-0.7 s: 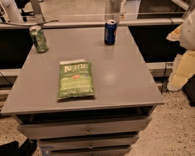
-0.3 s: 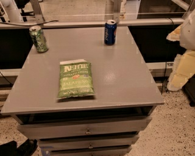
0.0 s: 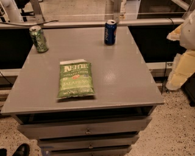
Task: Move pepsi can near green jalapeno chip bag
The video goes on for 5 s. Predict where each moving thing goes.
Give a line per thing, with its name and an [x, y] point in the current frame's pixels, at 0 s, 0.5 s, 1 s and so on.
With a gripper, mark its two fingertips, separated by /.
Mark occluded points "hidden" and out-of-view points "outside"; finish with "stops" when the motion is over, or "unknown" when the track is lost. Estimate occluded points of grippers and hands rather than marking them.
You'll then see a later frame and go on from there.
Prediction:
robot gripper: [168, 87]/[167, 37] [152, 77]/[158, 34] [138, 65]/[151, 31] [127, 54]/[145, 29] [120, 46]/[140, 30] [118, 46]/[138, 31] [116, 46]/[136, 30] [113, 45]/[132, 28] [109, 43]/[128, 27] [105, 41]/[123, 25] [103, 37]/[115, 26]

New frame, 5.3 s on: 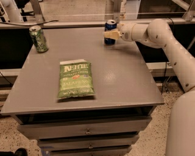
blue pepsi can: [110, 33] [109, 36] [107, 41] [105, 48] [103, 55] [103, 55] [103, 55] [102, 55] [101, 57] [97, 58] [97, 59]
robot gripper: [104, 35]/[109, 27] [103, 37]/[108, 30] [101, 42]/[106, 35] [98, 50]/[103, 42] [96, 57]/[101, 48] [96, 57]/[101, 48] [95, 57]/[101, 49] [94, 61]/[102, 49] [92, 71]/[107, 51] [90, 74]/[104, 52] [96, 73]/[111, 51]

